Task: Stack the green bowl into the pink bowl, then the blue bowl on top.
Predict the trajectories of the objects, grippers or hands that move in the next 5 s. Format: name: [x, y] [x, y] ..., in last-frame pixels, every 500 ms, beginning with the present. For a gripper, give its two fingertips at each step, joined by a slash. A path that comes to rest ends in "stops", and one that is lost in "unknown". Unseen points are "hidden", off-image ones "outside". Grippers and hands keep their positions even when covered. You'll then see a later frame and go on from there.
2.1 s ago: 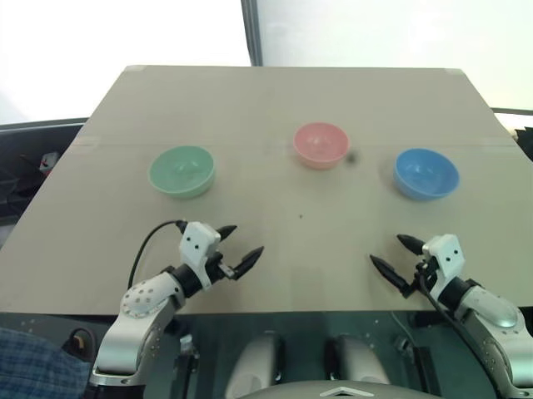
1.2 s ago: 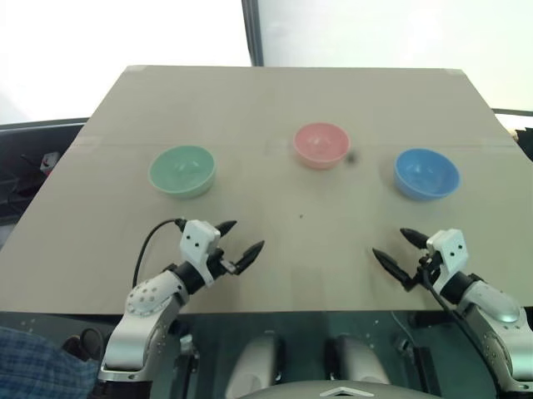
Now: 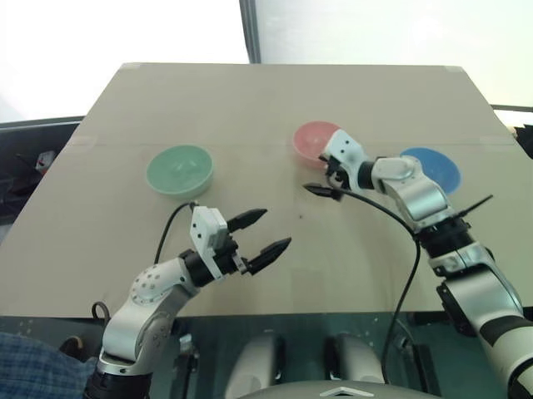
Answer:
pink bowl: [321, 145] [315, 144] [318, 143] [320, 159] [311, 203] [316, 206] stops
green bowl: [181, 172] [175, 173] [175, 173] [175, 173] [175, 173] [177, 171] [179, 169] [181, 167] [178, 161] [178, 161] [173, 162]
left gripper: [267, 209]/[291, 238] [269, 216]/[293, 244] [266, 214]/[291, 241] [268, 214]/[293, 241] [272, 214]/[296, 243] [248, 204]/[277, 232] [219, 191]/[254, 219] [194, 179]/[235, 206] [187, 168]/[230, 192] [176, 164]/[214, 186] [179, 171]/[206, 190]
right gripper: [318, 156]/[302, 185] [305, 156]/[294, 174] [306, 158]/[300, 167] [309, 176]/[304, 184] [304, 219]/[301, 228] [332, 203]/[324, 224] [363, 185]/[351, 216] [388, 170]/[373, 210] [388, 167]/[372, 208] [387, 166]/[370, 207] [390, 161]/[372, 202]

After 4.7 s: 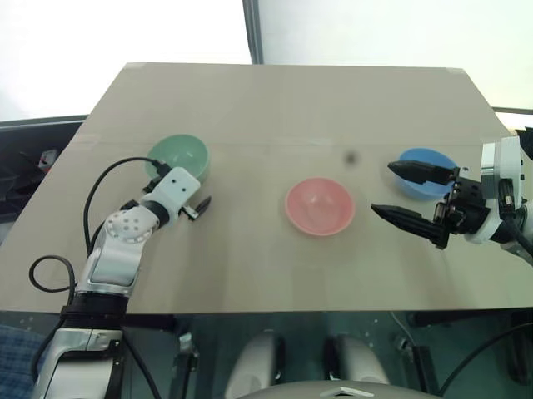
green bowl: [177, 161] [171, 162] [176, 163] [219, 150] [290, 148] [320, 186] [319, 202] stops
blue bowl: [427, 174] [427, 174] [427, 174] [427, 174] [427, 174] [427, 174] [427, 174] [429, 171] [428, 168] [401, 158] [350, 159]
left gripper: [173, 170]/[211, 196] [183, 172]/[203, 186] [193, 173]/[206, 182] [230, 168]/[243, 178] [291, 176]/[299, 188] [323, 185]/[320, 212] [291, 140]/[304, 170] [272, 170]/[283, 198] [259, 185]/[269, 213] [257, 180]/[268, 209] [258, 176]/[269, 206]
right gripper: [387, 165]/[371, 205] [393, 158]/[374, 201] [396, 155]/[376, 199] [396, 157]/[376, 200] [396, 161]/[376, 203] [396, 162]/[375, 204] [403, 165]/[378, 200] [403, 171]/[384, 196] [402, 175]/[392, 189] [384, 171]/[377, 178] [343, 180]/[334, 189]

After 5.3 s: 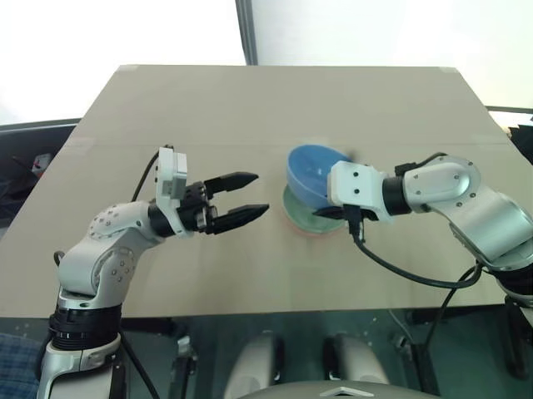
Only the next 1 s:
blue bowl: [321, 177] [319, 199] [322, 199]
left gripper: [259, 175]/[270, 205] [260, 175]/[271, 204] [236, 200]/[251, 225]
right gripper: [317, 204]/[311, 214] [315, 181]/[312, 227] [386, 201]/[372, 238]

